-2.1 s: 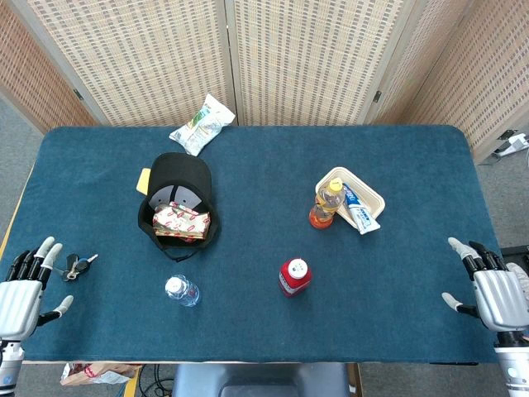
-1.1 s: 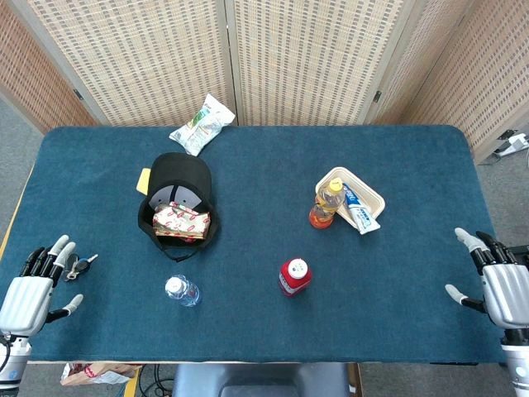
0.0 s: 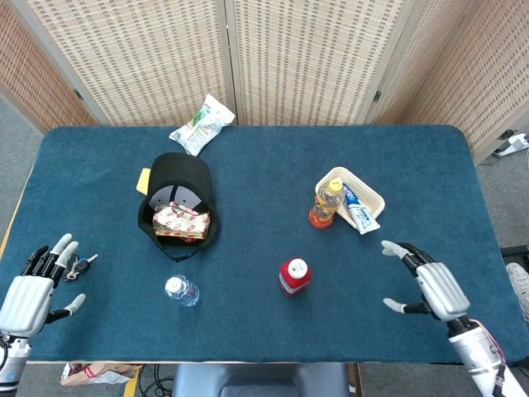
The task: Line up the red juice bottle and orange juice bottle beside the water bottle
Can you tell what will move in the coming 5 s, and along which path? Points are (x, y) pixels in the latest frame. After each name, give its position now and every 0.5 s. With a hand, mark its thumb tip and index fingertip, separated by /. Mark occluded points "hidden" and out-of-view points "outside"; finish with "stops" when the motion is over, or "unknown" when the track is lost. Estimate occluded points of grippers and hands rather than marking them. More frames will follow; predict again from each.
red juice bottle: (294, 277) (294, 277) (294, 277) (294, 277) (284, 277) (258, 281) (235, 285) (229, 286) stops
left robot hand: (83, 295)/(76, 243) (80, 299)/(72, 246) (79, 300)/(70, 247) (76, 301)/(67, 247) (74, 301)/(65, 248) (72, 302)/(62, 249) (68, 303)/(58, 250) (66, 303)/(55, 250) (70, 301)/(59, 248) (76, 301)/(66, 248) (77, 303)/(67, 250)
right robot hand: (385, 300)/(383, 242) (328, 301)/(318, 247) (301, 293)/(289, 243) (291, 295)/(279, 255) (279, 292)/(270, 263) (254, 299)/(244, 268) (232, 304)/(220, 274) (231, 304)/(216, 265) (248, 299)/(228, 240) (296, 274)/(283, 212) (334, 236)/(341, 173)

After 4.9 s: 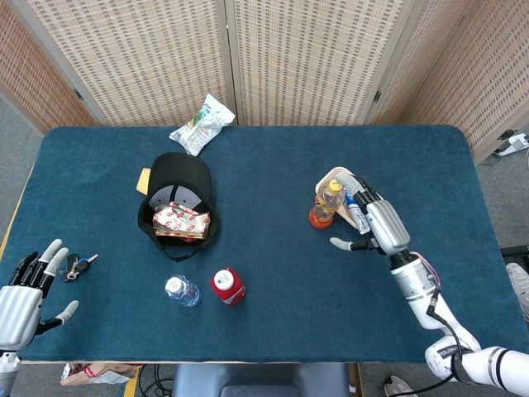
orange juice bottle: (326, 203) (326, 203) (326, 203) (326, 204) (326, 211) (314, 230) (298, 263) (285, 282) (283, 285) stops
right robot hand: (331, 240)/(336, 175) (338, 224)/(351, 165) (331, 221)/(344, 167) (322, 220)/(335, 169) (318, 218)/(321, 190) (309, 237)/(306, 213) (294, 273)/(286, 247) (283, 294)/(272, 268) (281, 297)/(269, 271) (282, 299)/(265, 267) (295, 293)/(274, 232)

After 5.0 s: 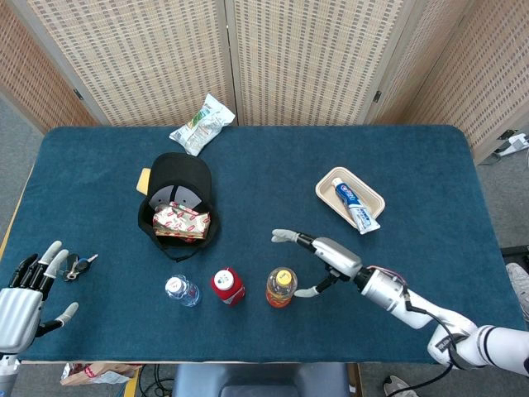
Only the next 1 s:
right robot hand: (295, 293)/(274, 232) (352, 266)/(341, 219) (403, 282)/(402, 235)

